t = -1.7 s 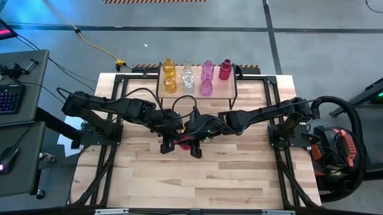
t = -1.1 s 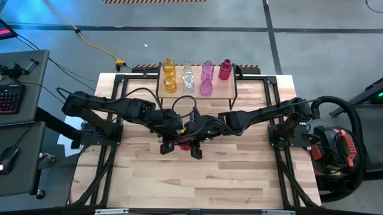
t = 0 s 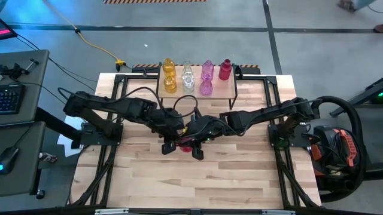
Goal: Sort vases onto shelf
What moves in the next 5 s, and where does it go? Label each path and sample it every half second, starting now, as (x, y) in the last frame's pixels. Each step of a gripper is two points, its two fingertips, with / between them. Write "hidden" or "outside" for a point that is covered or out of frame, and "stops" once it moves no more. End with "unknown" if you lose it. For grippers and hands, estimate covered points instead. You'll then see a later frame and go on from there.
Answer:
red glass vase: (186, 143) (184, 144) (183, 145) (170, 149) (150, 157) hidden hidden (124, 163) (123, 164) stops
robot's left gripper: (182, 137)/(182, 140) (181, 139)/(182, 144) (178, 138)/(178, 142) (176, 138)/(176, 141) (154, 140)/(155, 144) (148, 148)/(149, 152) (133, 162)/(135, 166) (126, 182)/(128, 186) (122, 186)/(123, 190) (123, 175)/(125, 179) (125, 176)/(127, 180)
robot's right gripper: (179, 144)/(179, 140) (180, 145)/(180, 141) (179, 145)/(179, 141) (180, 145)/(180, 144) (182, 141)/(182, 141) (181, 141)/(181, 141) (181, 141)/(181, 141) (181, 138)/(181, 138) (180, 135)/(180, 135) stops

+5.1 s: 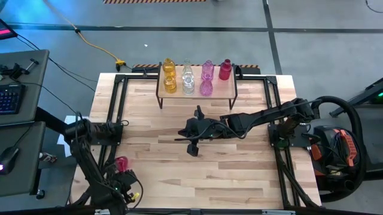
robot's left gripper: (125, 177)/(127, 180) (125, 176)/(126, 178) (125, 175)/(126, 177) (128, 176)/(129, 178) (126, 178)/(127, 180) (123, 175)/(126, 179) (126, 169)/(129, 173) (130, 168)/(132, 173) (130, 172)/(132, 177) (125, 168)/(128, 173) (126, 169)/(126, 170)

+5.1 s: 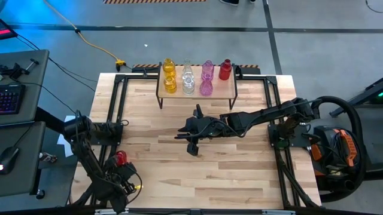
robot's right gripper: (177, 135)/(178, 132) (177, 135)/(178, 132) (177, 135)/(178, 132) (177, 134)/(178, 131) (177, 132)/(178, 129) (177, 132)/(178, 129) (178, 131)/(178, 128) (177, 128)/(178, 125) (177, 124)/(179, 121) stops

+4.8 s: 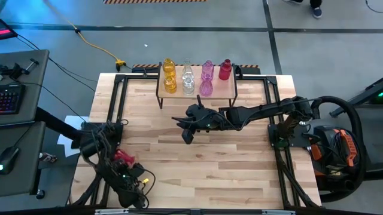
red glass vase: (124, 156) (127, 152) (129, 147) (132, 142) hidden hidden (135, 145) (133, 143) (123, 156) (125, 153) hidden
robot's left gripper: (123, 163)/(125, 167) (130, 165)/(132, 169) (130, 150)/(132, 155) (130, 140)/(128, 145) (131, 148)/(129, 153) (133, 151)/(130, 156) (134, 147)/(131, 152) (137, 144)/(134, 148) (140, 147)/(137, 151) (141, 144)/(139, 149) (141, 143)/(139, 150)
robot's right gripper: (177, 124)/(178, 121) (177, 124)/(179, 122) (179, 126)/(180, 123) (181, 131)/(182, 128) (181, 132)/(182, 129) stops

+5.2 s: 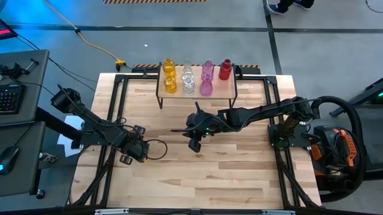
red glass vase: hidden hidden hidden (132, 156) hidden (122, 153) hidden hidden hidden hidden (162, 136)
robot's left gripper: (141, 142)/(138, 149) (138, 145)/(134, 152) (140, 151)/(137, 158) (138, 150)/(135, 157) (135, 145)/(131, 152) (133, 148)/(128, 153) (133, 148)/(127, 153) (135, 150)/(131, 154) (136, 151)/(132, 154) (148, 142)/(145, 147) (167, 131)/(167, 137)
robot's right gripper: (183, 134)/(184, 131) (182, 134)/(183, 131) (182, 133)/(183, 130) (182, 133)/(183, 131) (182, 133)/(183, 131) (182, 133)/(184, 131) (183, 133)/(184, 131) (183, 133)/(184, 131) (183, 133)/(184, 131) (182, 146)/(183, 144) (186, 163)/(187, 160)

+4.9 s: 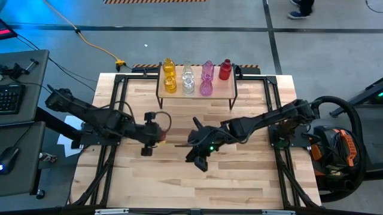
red glass vase: (159, 137) (175, 134) (190, 133) (195, 136) (198, 133) (199, 130) stops
robot's left gripper: (163, 134)/(162, 140) (181, 123)/(183, 129) (195, 126)/(197, 132) (200, 129)/(203, 134) (202, 128)/(205, 133) (202, 125)/(205, 130) (202, 123)/(205, 127) (203, 123)/(206, 128) (203, 122)/(206, 127) (201, 122)/(205, 128) (201, 124)/(204, 131)
robot's right gripper: (185, 160)/(186, 157) (194, 158)/(194, 156) (204, 144)/(205, 141) stops

